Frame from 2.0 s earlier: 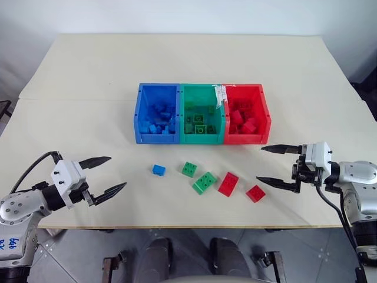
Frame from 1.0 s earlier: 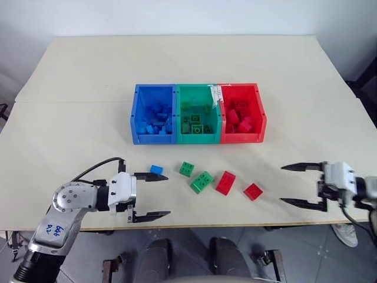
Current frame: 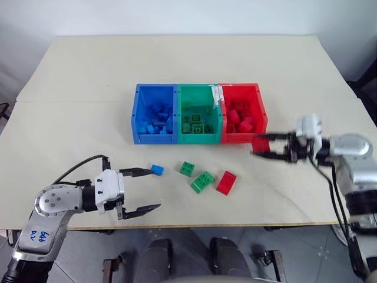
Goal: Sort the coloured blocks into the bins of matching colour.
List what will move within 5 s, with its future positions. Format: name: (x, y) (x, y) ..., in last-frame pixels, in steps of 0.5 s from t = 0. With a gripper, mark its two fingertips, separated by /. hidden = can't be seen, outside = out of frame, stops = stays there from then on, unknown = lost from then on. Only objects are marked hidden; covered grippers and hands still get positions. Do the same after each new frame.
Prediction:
small square red block: (260, 144) (243, 110) (247, 113) (244, 113) (244, 114) (243, 114) (243, 114) stops
long red block: (226, 183) (227, 184) (229, 184) (227, 184) (225, 184) (228, 179) (239, 139) (240, 106) (235, 105) stops
left gripper: (155, 172)/(161, 205) (154, 170)/(162, 201) (156, 163)/(164, 192) (153, 162)/(162, 191) (153, 163)/(162, 192) (153, 163)/(162, 192) (155, 160)/(163, 189) (148, 160)/(157, 188) (130, 162)/(141, 188) (139, 162)/(149, 189) (144, 162)/(154, 190)
right gripper: (254, 136)/(250, 153) (247, 92)/(233, 111) (285, 159)/(279, 187) (267, 167)/(262, 195) (235, 169)/(232, 196) (224, 166)/(221, 190) (244, 124)/(234, 147) (262, 103)/(249, 125) (276, 140)/(271, 168) (225, 157)/(230, 186) (198, 172)/(204, 190)

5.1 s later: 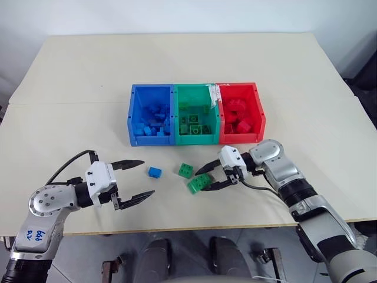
long green block: (199, 183) (200, 146) (196, 109) (197, 111) stops
small square green block: (186, 170) (183, 170) (185, 171) (186, 171) (186, 170) (187, 170) (186, 170) (179, 147) (159, 112) (151, 117) (152, 117)
left gripper: (145, 162)/(155, 190) (147, 161)/(158, 189) (147, 159)/(159, 187) (147, 154)/(158, 181) (155, 153)/(163, 181) (172, 155)/(176, 181) (188, 162)/(189, 179) (185, 140)/(189, 153) (159, 101)/(169, 117) (118, 126)/(133, 152) (108, 157)/(122, 183)
right gripper: (195, 175)/(200, 190) (204, 138)/(204, 154) (204, 86)/(196, 108) (246, 130)/(240, 160) (260, 152)/(256, 182) (264, 157)/(260, 188) (263, 156)/(259, 186) (264, 150)/(258, 181) (265, 147)/(258, 177) (263, 150)/(258, 180) (260, 152)/(257, 181)

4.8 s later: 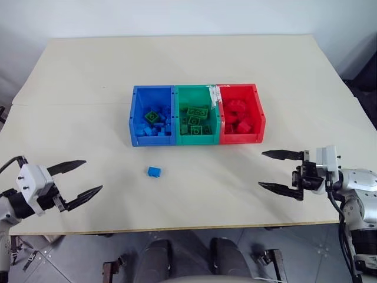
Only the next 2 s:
small blue block: (154, 172) (154, 172) (154, 172) (156, 164) (156, 117)
left gripper: (86, 161)/(103, 186) (142, 152)/(152, 180) (158, 162)/(162, 185) (162, 159)/(165, 169) (157, 110)/(166, 120)

